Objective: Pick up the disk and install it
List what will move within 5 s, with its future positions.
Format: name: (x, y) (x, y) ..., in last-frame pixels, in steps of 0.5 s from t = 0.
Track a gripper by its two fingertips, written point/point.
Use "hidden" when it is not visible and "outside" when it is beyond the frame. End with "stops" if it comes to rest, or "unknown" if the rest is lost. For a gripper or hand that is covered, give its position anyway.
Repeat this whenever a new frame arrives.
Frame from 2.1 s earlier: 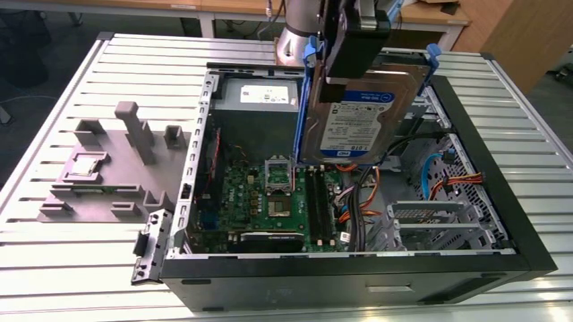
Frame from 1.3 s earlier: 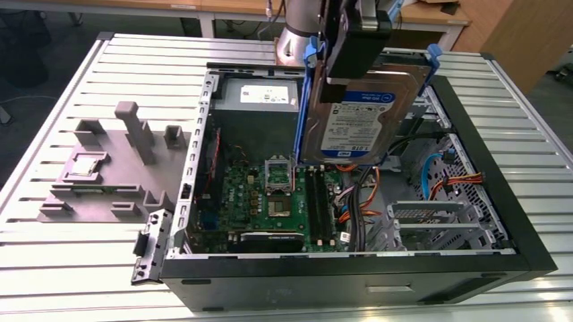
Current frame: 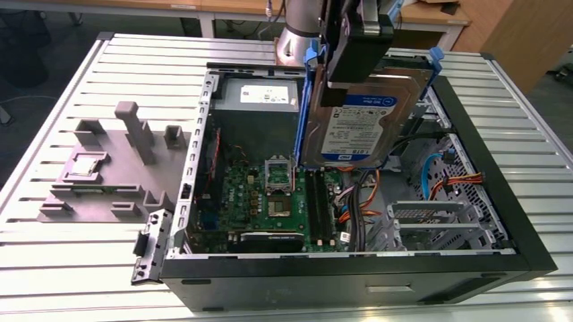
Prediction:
hard disk in blue caddy: (361, 112) (361, 112) (362, 113) (364, 115) (370, 117) (384, 117) (394, 118) (403, 120) (409, 126) (415, 132) (424, 137)
black two-finger gripper: (333, 104)/(332, 92) (333, 104)/(332, 92) (333, 105)/(333, 93) (335, 108)/(334, 95) (342, 109)/(341, 97) (357, 111)/(354, 98) (369, 112)/(366, 99) (380, 114)/(376, 101) (387, 121)/(383, 108) (393, 127)/(389, 114) (402, 133)/(397, 120)

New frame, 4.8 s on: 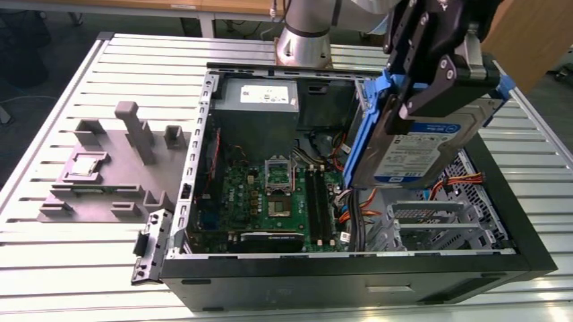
hard disk in blue caddy: (419, 135) (428, 139) (435, 144) (441, 149) (450, 151) (457, 152) (463, 155) (469, 159) (472, 162) (474, 164) (476, 165)
black two-finger gripper: (397, 131)/(393, 118) (407, 137)/(402, 123) (415, 143)/(410, 128) (423, 149)/(417, 135) (431, 151)/(425, 136) (439, 152)/(433, 138) (446, 156)/(439, 141) (452, 160)/(445, 145) (457, 164)/(449, 148) (459, 166)/(452, 150) (462, 167)/(455, 152)

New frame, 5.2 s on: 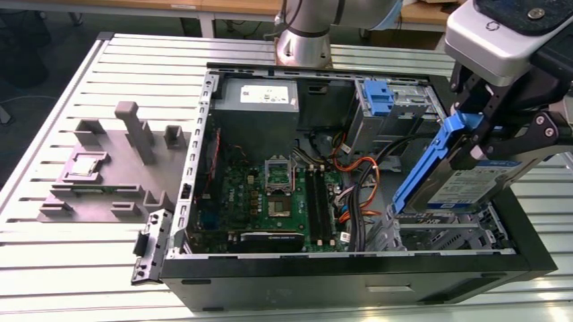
hard disk in blue caddy: (477, 165) (477, 165) (477, 165) (479, 166) (479, 168) (477, 174) (476, 175) (475, 177) stops
black two-finger gripper: (463, 167)/(456, 152) (463, 167)/(456, 152) (463, 167)/(456, 152) (464, 168)/(457, 153) (465, 170)/(458, 155) (463, 175)/(456, 160) (461, 177)/(454, 162) (459, 179)/(452, 164) stops

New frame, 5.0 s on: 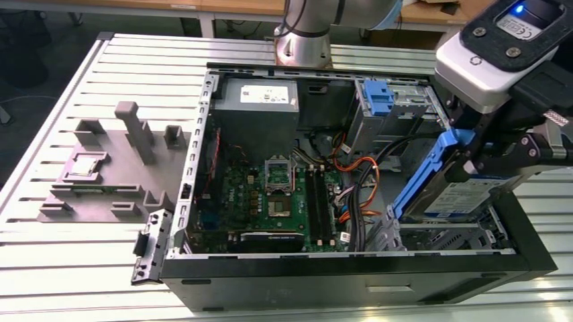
hard disk in blue caddy: (472, 178) (471, 179) (469, 181) (466, 185) (463, 189) (461, 192) (459, 193) (457, 195) (457, 195) (453, 199) (434, 216)
black two-finger gripper: (457, 181)/(449, 165) (455, 182)/(448, 166) (453, 183)/(446, 168) (450, 187)/(443, 172) (447, 190)/(440, 175) (444, 193)/(437, 178) (442, 195)/(436, 180) (440, 197)/(434, 182) (440, 198)/(433, 182) (440, 198)/(433, 181) (440, 199)/(430, 174)

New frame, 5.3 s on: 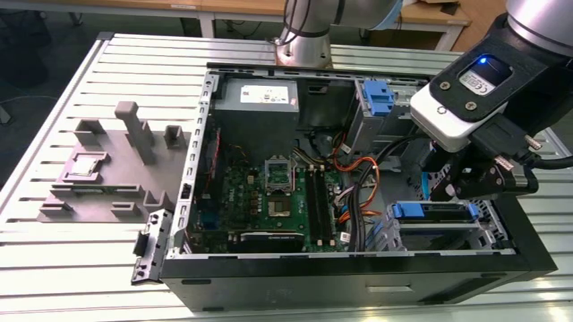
black two-finger gripper: (440, 199)/(428, 169) (438, 196)/(430, 173) (435, 195)/(430, 180) (430, 194)/(428, 189) (429, 195)/(428, 189) (429, 195)/(427, 190) (430, 196)/(428, 191) (433, 196)/(432, 191) (437, 195)/(436, 190) stops

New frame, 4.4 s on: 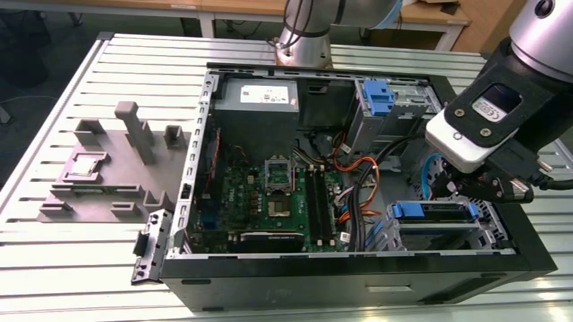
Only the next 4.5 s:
black two-finger gripper: (441, 195)/(439, 190) (441, 195)/(439, 190) (441, 195)/(440, 189) (444, 194)/(442, 189) (445, 194)/(443, 188) (446, 193)/(444, 188) (447, 193)/(445, 187) (448, 192)/(446, 187) (451, 191)/(449, 186) (453, 191)/(451, 185)

